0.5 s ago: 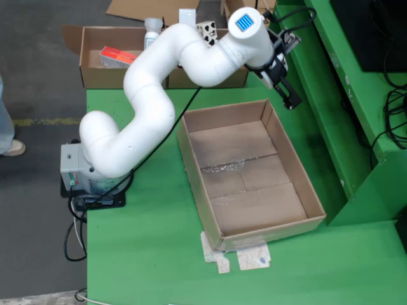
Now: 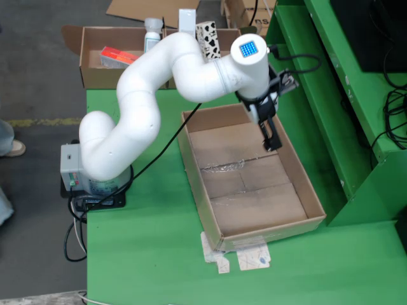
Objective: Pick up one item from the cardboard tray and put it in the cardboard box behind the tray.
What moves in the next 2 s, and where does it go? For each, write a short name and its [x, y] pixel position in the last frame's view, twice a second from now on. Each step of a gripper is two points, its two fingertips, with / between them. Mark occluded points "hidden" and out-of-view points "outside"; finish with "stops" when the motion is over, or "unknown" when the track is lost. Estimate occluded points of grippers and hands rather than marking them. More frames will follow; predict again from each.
black robot gripper: [275, 148]/[268, 148] [235, 184]/[230, 182] [199, 223]/[194, 217] [194, 226]/[189, 220] [194, 226]/[189, 220]

